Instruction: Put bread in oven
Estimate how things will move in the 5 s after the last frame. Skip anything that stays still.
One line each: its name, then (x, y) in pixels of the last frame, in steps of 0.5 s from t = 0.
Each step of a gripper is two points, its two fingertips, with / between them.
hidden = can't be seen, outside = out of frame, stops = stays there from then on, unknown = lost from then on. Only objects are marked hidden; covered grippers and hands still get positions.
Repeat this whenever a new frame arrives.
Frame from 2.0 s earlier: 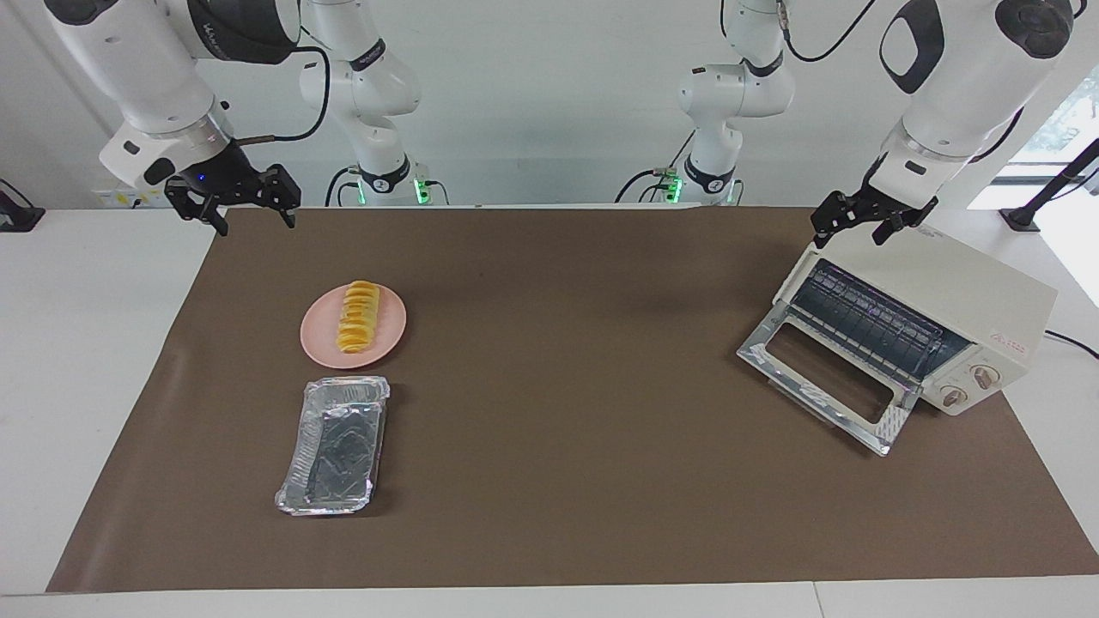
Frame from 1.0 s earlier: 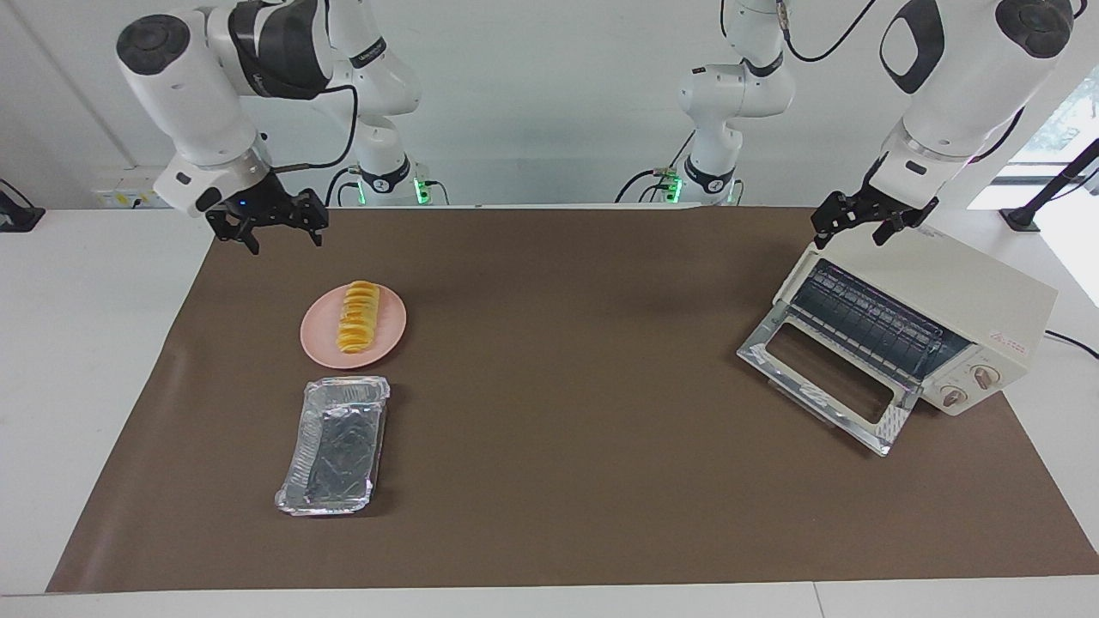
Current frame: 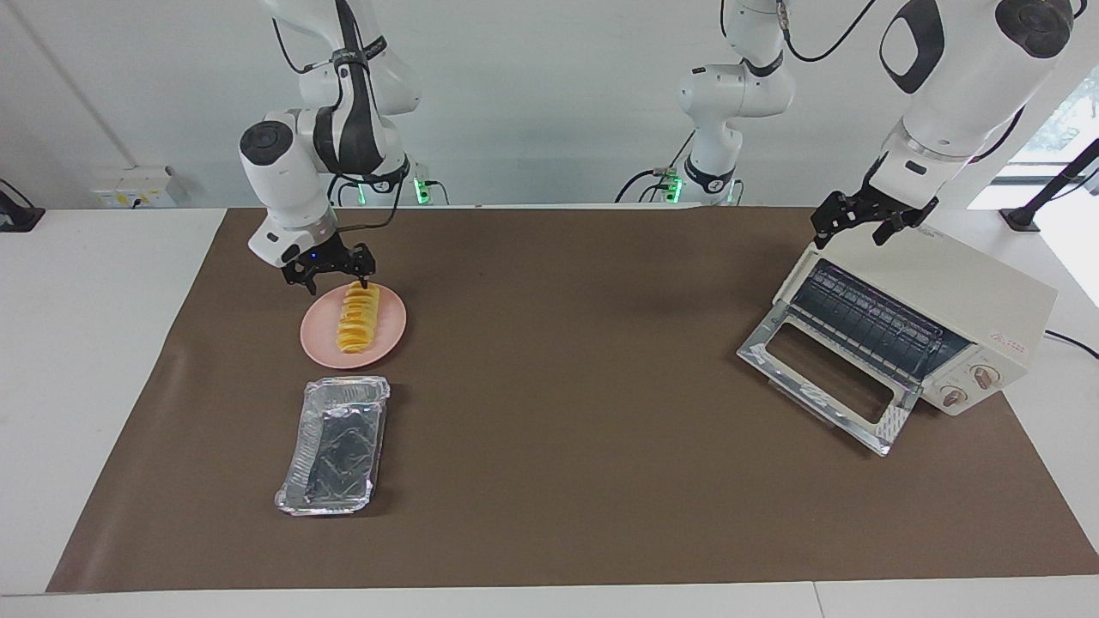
yellow ridged bread: (359, 316) (359, 316) (357, 318) (345, 324) (322, 346) (321, 381) (337, 434) (345, 444) stops
robot's right gripper: (336, 313)/(381, 306) (340, 319)/(378, 313) (355, 320)/(362, 319) (340, 311)/(345, 310) (318, 345)/(324, 344) (326, 409)/(331, 408) (339, 442)/(344, 441) (311, 437)/(348, 430) (255, 441)/(314, 426) (267, 456)/(313, 443) (299, 453)/(301, 453)

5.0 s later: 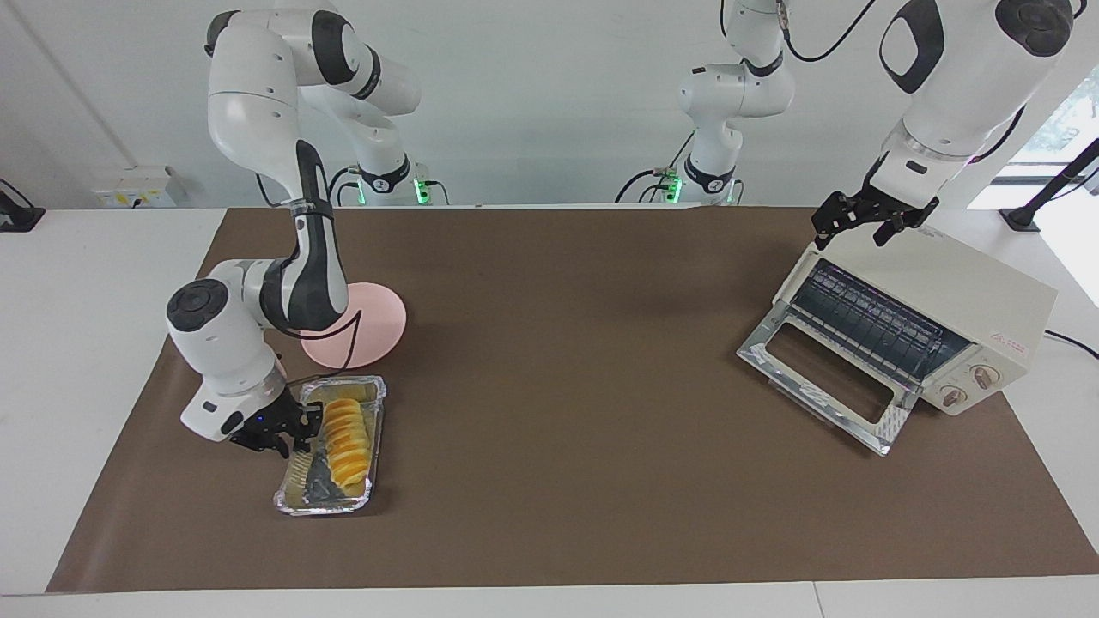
yellow ridged bread: (345, 441) (350, 427) (402, 380) (561, 333) (583, 350) stops
aluminium foil tray: (331, 445) (339, 429) (399, 381) (564, 332) (587, 350) stops
robot's left gripper: (824, 246)/(879, 241) (825, 246)/(879, 242) (825, 246)/(879, 242) (825, 246)/(880, 242) (826, 246)/(880, 242) (827, 248)/(882, 243) (801, 268)/(857, 264) (635, 329)/(686, 321) (565, 353)/(613, 344) (529, 354)/(574, 345) (527, 357)/(568, 349)
robot's right gripper: (299, 453)/(301, 453) (296, 443)/(298, 442) (370, 376)/(371, 376) (536, 335)/(537, 335) (550, 354)/(551, 354) (534, 346)/(558, 344) (421, 328)/(476, 326) (296, 308)/(355, 298) (242, 230)/(305, 219) (233, 223)/(297, 214) (233, 223)/(297, 214)

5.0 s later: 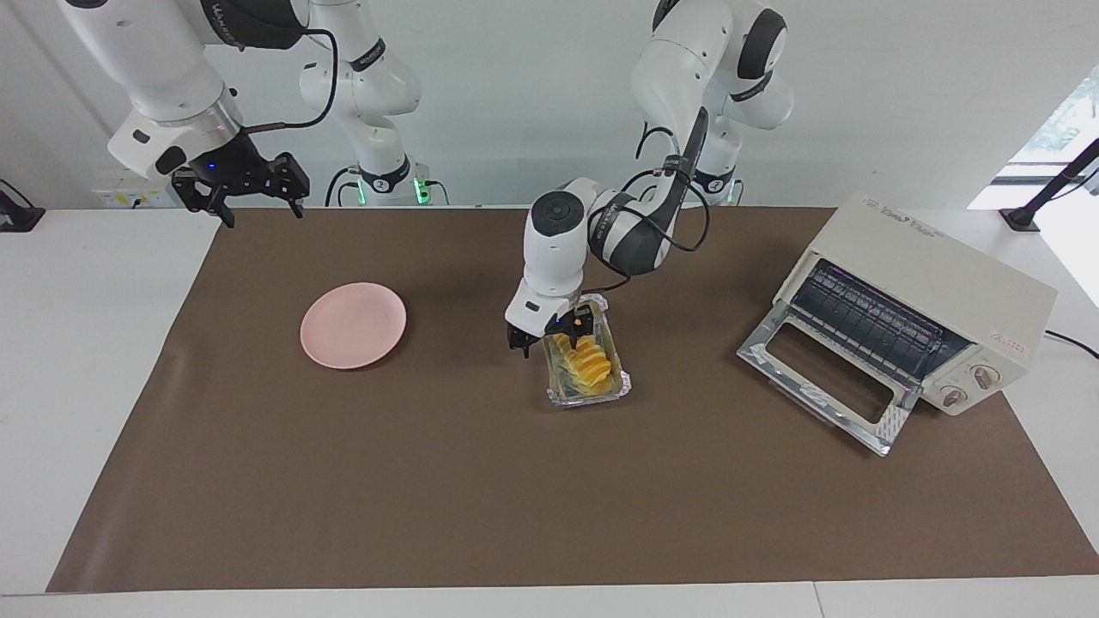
yellow ridged bread: (580, 350) (580, 350) (580, 348) (635, 357) (786, 357) (836, 346) (860, 333) stops
aluminium foil tray: (582, 350) (582, 350) (582, 347) (642, 356) (795, 359) (848, 348) (872, 335) stops
robot's left gripper: (527, 357)/(568, 349) (539, 355)/(558, 350) (546, 351)/(547, 351) (594, 358)/(595, 358) (774, 376)/(775, 375) (819, 363)/(819, 363) (849, 347)/(849, 346) (858, 346)/(858, 346) (851, 346)/(852, 345) (845, 357)/(865, 333) (874, 369)/(903, 332)

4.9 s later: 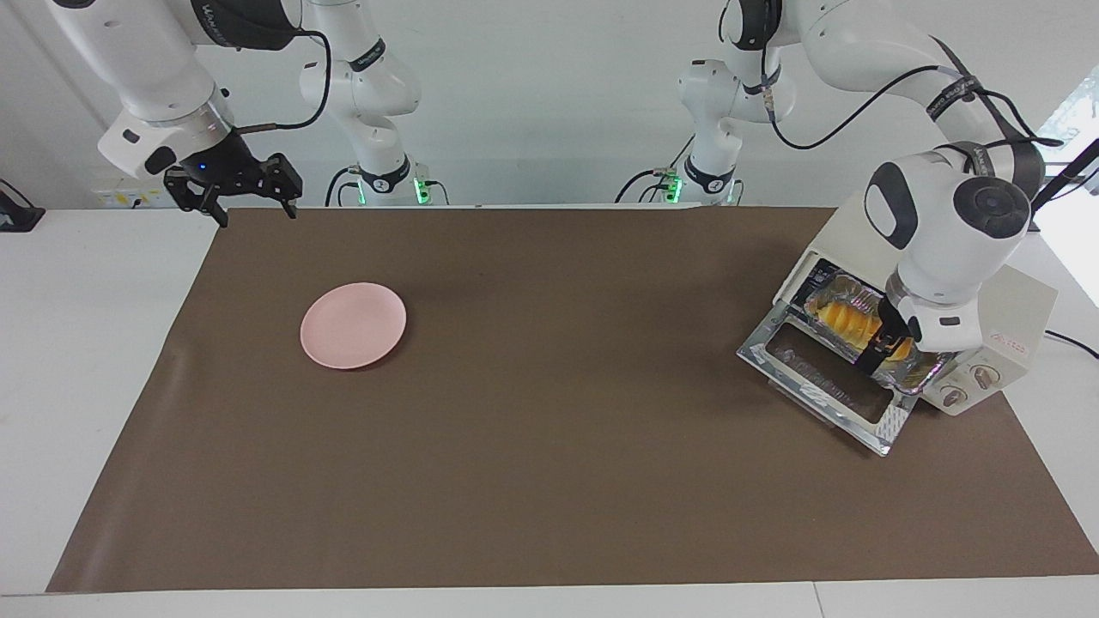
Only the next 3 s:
robot's left gripper: (864, 370)/(894, 334) (879, 329)/(919, 299) (875, 239)/(928, 229) (846, 220)/(899, 215) (842, 224)/(897, 220) (819, 226)/(876, 225) (807, 228)/(864, 226)

